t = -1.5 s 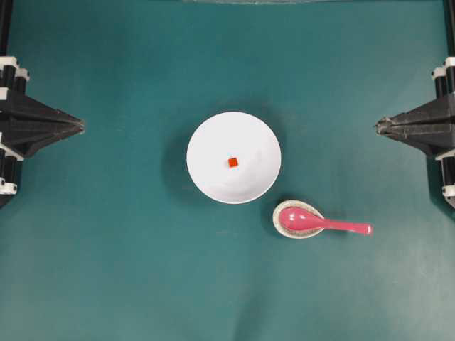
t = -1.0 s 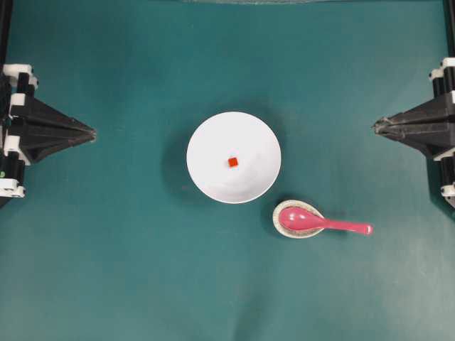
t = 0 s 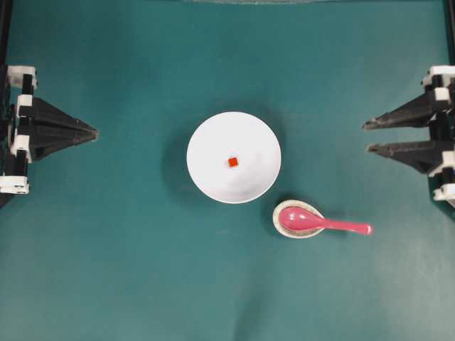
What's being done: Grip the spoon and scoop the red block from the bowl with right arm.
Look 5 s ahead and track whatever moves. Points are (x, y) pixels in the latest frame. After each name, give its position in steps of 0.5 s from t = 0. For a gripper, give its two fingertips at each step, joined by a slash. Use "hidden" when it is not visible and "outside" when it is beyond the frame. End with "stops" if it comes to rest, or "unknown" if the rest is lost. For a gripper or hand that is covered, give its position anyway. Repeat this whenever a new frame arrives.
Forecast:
robot's right gripper: (372, 162)/(368, 116) (344, 211)/(336, 171) (337, 220)/(333, 183) (340, 236)/(338, 201) (334, 238)/(336, 205) (336, 241)/(337, 207) (340, 238)/(341, 205) (340, 237)/(341, 204) (339, 237)/(340, 204) (339, 235)/(340, 206) (339, 233)/(340, 208)

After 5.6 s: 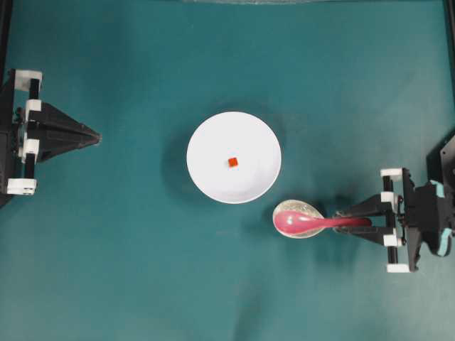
pink spoon: (316, 222) (310, 194) (288, 157) (261, 146) (241, 154) (248, 147) (265, 145) (264, 155) (257, 155) (239, 151) (224, 148)
small red block: (233, 162) (233, 162) (233, 162) (233, 162) hidden (233, 162) (232, 162) (228, 161) (226, 161) (211, 156) (199, 153)
robot's right gripper: (339, 234)/(339, 207) (333, 209)/(334, 182) (318, 173)/(320, 145) (292, 147)/(294, 120) (266, 161)/(265, 135) (270, 147)/(272, 123) (282, 154)/(284, 129) (274, 159)/(274, 134) (267, 158)/(266, 133) (241, 153)/(241, 128) (231, 152)/(232, 126)

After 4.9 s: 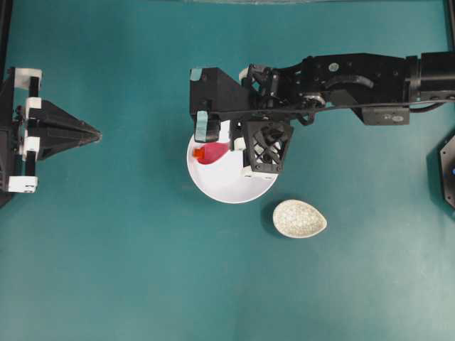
pink spoon: (223, 148) (228, 147) (241, 147) (254, 151) (267, 155) (276, 158) (257, 157) (236, 152) (227, 146) (223, 142) (222, 142)
small red block: (198, 153) (202, 152) (256, 166) (250, 165) (244, 165) (241, 164) (228, 159) (210, 152) (201, 148) (196, 145) (195, 145)
robot's right gripper: (231, 152)/(232, 126) (237, 152)/(238, 126) (251, 153)/(251, 126) (271, 156)/(270, 129) (278, 161)/(278, 135) (286, 163)/(287, 138) (268, 163)/(269, 138) (236, 156)/(237, 130) (232, 149)/(234, 123) (230, 146)/(232, 120) (228, 146)/(229, 120)

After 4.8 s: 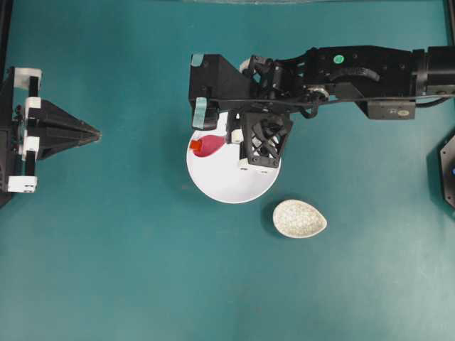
pink spoon: (220, 141) (223, 143) (226, 145) (228, 147) (228, 148) (228, 151) (231, 151) (234, 150) (248, 153) (258, 155) (257, 151)
small red block: (195, 145) (195, 146) (195, 147) (195, 148) (199, 149) (202, 151) (203, 151) (202, 149) (219, 151) (231, 151) (229, 148)
robot's right gripper: (228, 146)/(229, 120) (230, 147)/(232, 121) (238, 148)/(240, 122) (239, 153)/(240, 127) (238, 153)/(240, 127) (242, 160)/(243, 134) (250, 159)/(253, 133) (249, 160)/(252, 134) (266, 167)/(269, 142) (277, 169)/(279, 144) (271, 173)/(273, 146)

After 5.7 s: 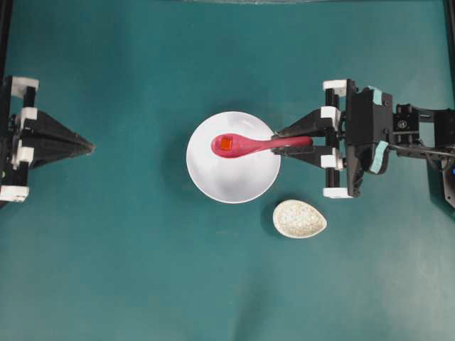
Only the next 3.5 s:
pink spoon: (256, 145) (253, 140) (250, 136) (256, 137) stops
small red block: (226, 143) (223, 138) (219, 134) (222, 135) stops
robot's right gripper: (277, 156)/(278, 127) (270, 151)/(271, 121) (272, 148)/(274, 118) (278, 149)/(280, 119) stops

